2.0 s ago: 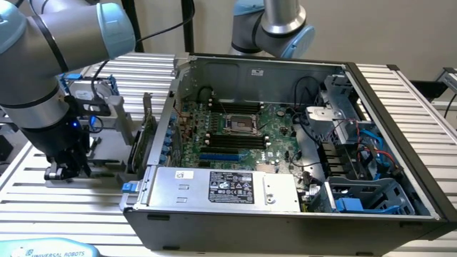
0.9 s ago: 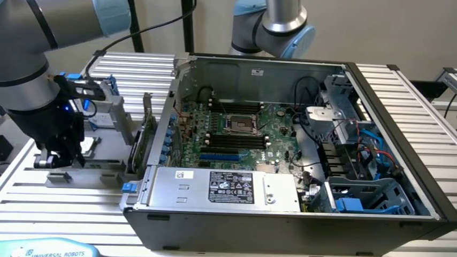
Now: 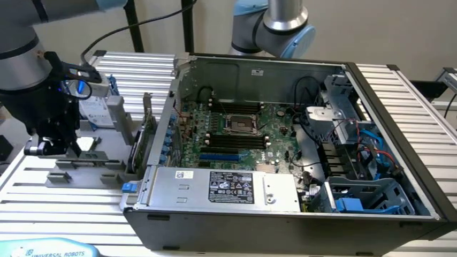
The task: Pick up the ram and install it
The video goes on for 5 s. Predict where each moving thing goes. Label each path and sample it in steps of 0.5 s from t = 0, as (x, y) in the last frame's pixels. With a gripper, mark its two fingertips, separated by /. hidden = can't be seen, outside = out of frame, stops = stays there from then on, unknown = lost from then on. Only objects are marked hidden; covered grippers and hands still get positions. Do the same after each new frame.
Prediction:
green RAM stick: (72, 155) (75, 148) (79, 140) (87, 132) (97, 123) (107, 114) (118, 109) (134, 106) (149, 106) (164, 107) (179, 107)
gripper: (74, 152)/(74, 154) (76, 145)/(76, 147) (84, 138)/(84, 139) (93, 130)/(93, 131) (103, 121)/(102, 122) (113, 112)/(113, 114) (126, 106)/(126, 107) (141, 104)/(140, 105) (156, 104)/(156, 105) (171, 104)/(170, 105) (185, 104)/(185, 106)

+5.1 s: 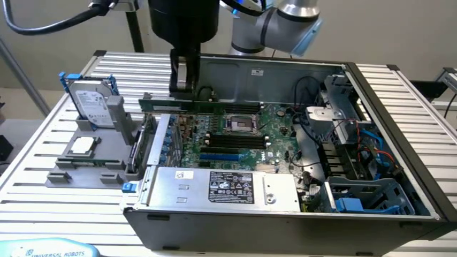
green RAM stick: (181, 107) (197, 108) (210, 109) (224, 109) (231, 108) (238, 106) (241, 103) stops
gripper: (188, 104)/(188, 106) (202, 106)/(202, 107) (217, 107)/(217, 109) (230, 108)/(230, 109) (238, 106)/(238, 108) (243, 104)/(243, 105) (246, 102)/(246, 103) stops

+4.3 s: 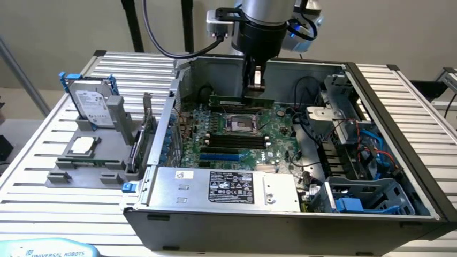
green RAM stick: (241, 101) (241, 102) (241, 102) (241, 102) (241, 102) (242, 104) (242, 107) (242, 110) (242, 114) (242, 117) (241, 121)
gripper: (246, 101)/(246, 102) (246, 101)/(246, 102) (246, 101)/(246, 102) (246, 101)/(246, 102) (246, 101)/(246, 102) (246, 101)/(246, 102) (245, 104)/(245, 105) (245, 109)/(245, 110) (245, 113)/(245, 114) (245, 117)/(245, 118) (244, 120)/(245, 122)

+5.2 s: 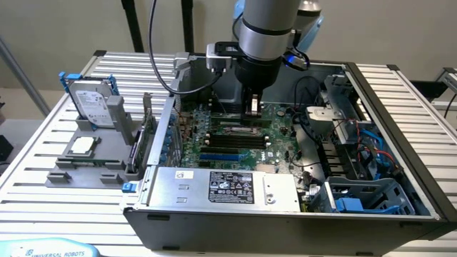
green RAM stick: (241, 122) (241, 125) (240, 128) (239, 131) (239, 134) (239, 135) stops
gripper: (244, 122)/(244, 123) (244, 124)/(244, 126) (244, 127)/(244, 129) (243, 130)/(243, 132) (243, 134)/(243, 135) (243, 136)/(243, 137) stops

